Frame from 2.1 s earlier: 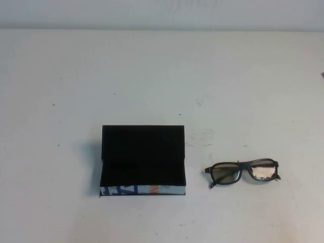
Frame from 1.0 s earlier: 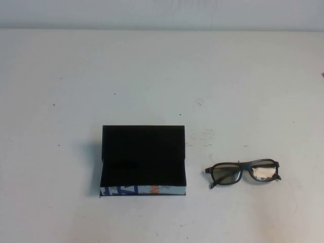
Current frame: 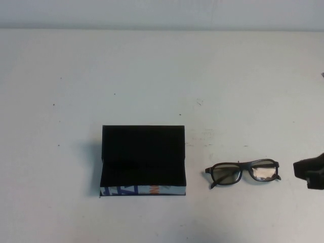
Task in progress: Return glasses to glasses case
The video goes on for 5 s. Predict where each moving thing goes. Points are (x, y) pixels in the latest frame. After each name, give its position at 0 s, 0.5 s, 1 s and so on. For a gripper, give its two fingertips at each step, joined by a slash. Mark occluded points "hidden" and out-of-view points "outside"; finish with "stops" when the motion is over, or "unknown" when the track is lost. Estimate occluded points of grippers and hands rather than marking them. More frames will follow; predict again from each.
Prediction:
dark-framed glasses: (243, 172) (243, 172) (243, 172) (243, 172) (243, 171) (243, 169) (244, 169) (247, 168) (227, 161) (162, 164) (144, 170)
robot's right gripper: (299, 169)/(299, 169) (250, 169)/(250, 169) (250, 182)/(247, 162) (248, 181)/(242, 161) (244, 174)/(239, 155) (246, 177)/(240, 160) (246, 173)/(243, 165) (248, 174)/(247, 171) (229, 168)/(228, 164) (149, 168)/(149, 164) (142, 176)/(141, 173)

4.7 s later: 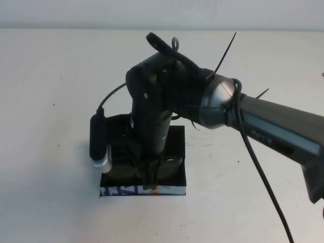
dark-framed glasses: (144, 168) (144, 171) (144, 174) stops
robot's left gripper: outside outside outside outside outside outside outside outside outside outside (82, 209)/(82, 209)
robot's right gripper: (142, 171)/(142, 167) (141, 178)/(141, 174) (144, 179)/(144, 175) (144, 182)/(144, 178) (145, 183)/(145, 172) (147, 163)/(148, 147) (167, 146)/(167, 142) (162, 139)/(162, 139) (158, 142)/(158, 142) (154, 142)/(154, 142) (153, 135)/(153, 135)

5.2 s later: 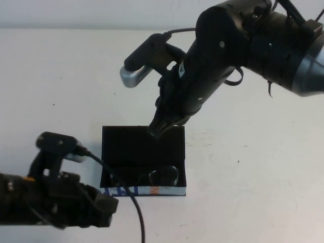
black glasses case with printed side: (143, 161) (143, 161) (143, 161) (143, 161) (144, 163) (142, 169) (142, 173) (141, 177) stops
robot's left gripper: (124, 202)/(124, 202) (155, 205)/(155, 205) (156, 202)/(156, 202) (157, 203)/(157, 203) (157, 203)/(157, 203) (159, 204)/(159, 204) (157, 203)/(157, 203) (157, 203)/(157, 203) (154, 200)/(154, 200) (148, 211)/(148, 211) (141, 208)/(141, 208)
robot's right gripper: (163, 121)/(163, 121) (163, 126)/(163, 126) (152, 115)/(152, 115) (148, 111)/(149, 110) (150, 126)/(150, 126) (139, 135)/(139, 135) (136, 155)/(136, 155) (145, 170)/(145, 170) (143, 151)/(143, 151) (166, 113)/(166, 113) (164, 165)/(164, 165)

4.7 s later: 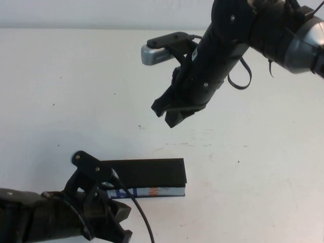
robot's left gripper: (141, 212)/(141, 212) (138, 211)/(138, 211) (132, 190)/(132, 190) (58, 142)/(58, 142) outside outside outside stops
robot's right gripper: (171, 122)/(171, 122) (164, 182)/(164, 182) (162, 189)/(162, 189) (161, 167)/(161, 167) (195, 148)/(195, 148) (252, 169)/(252, 169) (314, 196)/(314, 195) outside outside outside outside

